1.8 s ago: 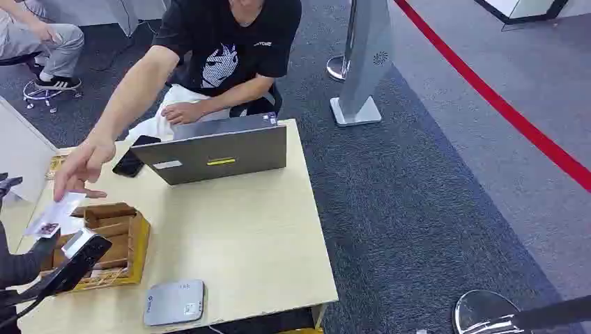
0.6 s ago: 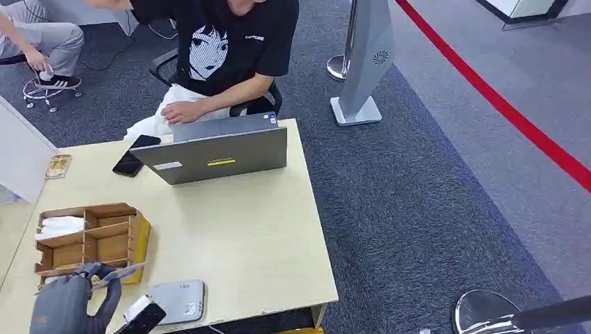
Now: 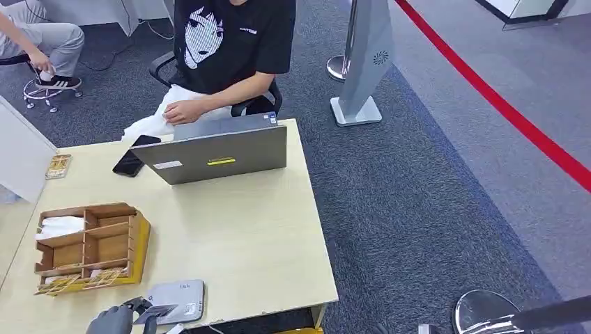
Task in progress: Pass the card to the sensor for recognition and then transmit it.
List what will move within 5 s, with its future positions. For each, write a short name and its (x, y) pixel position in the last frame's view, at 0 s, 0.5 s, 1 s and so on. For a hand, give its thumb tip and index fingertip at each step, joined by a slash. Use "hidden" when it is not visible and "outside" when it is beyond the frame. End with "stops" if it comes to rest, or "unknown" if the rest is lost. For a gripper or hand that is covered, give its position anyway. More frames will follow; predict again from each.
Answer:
white ID card: (155, 314) (150, 297) (65, 220) (39, 213) (35, 214) (55, 188) (79, 169) (99, 163) stops
left robot hand: (151, 317)/(148, 306) (146, 302)/(143, 292) (62, 225)/(58, 216) (36, 219)/(30, 209) (34, 221)/(28, 209) (53, 242)/(20, 213) (66, 274)/(34, 226) (69, 311)/(69, 248) (71, 320)/(78, 259) (90, 304)/(95, 244) (102, 297)/(103, 246)
human hand on the left: outside outside outside (87, 168)/(28, 185) (59, 206)/(47, 203) (69, 178)/(56, 182) (90, 158)/(77, 165) (106, 131)/(101, 138) (112, 113)/(115, 121) (115, 116)/(121, 125) (116, 117)/(122, 126)

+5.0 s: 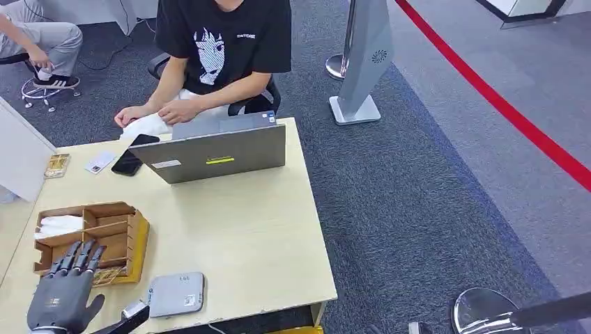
gold patterned card: (104, 276) (98, 264) (81, 234) (52, 181) (45, 145) (52, 137) (57, 166) stops
left robot hand: (102, 297)/(103, 246) (98, 275)/(97, 248) (81, 240)/(78, 224) (48, 188)/(45, 172) (38, 171)/(30, 136) (41, 176)/(19, 115) (16, 178)/(0, 129) outside outside outside outside
human hand on the left: (116, 117)/(122, 126) (104, 99)/(109, 108) (83, 106)/(88, 116) (54, 142)/(58, 155) (40, 140)/(38, 147) (46, 128)/(37, 128) (65, 164)/(52, 171) (65, 170)/(54, 176) outside outside outside

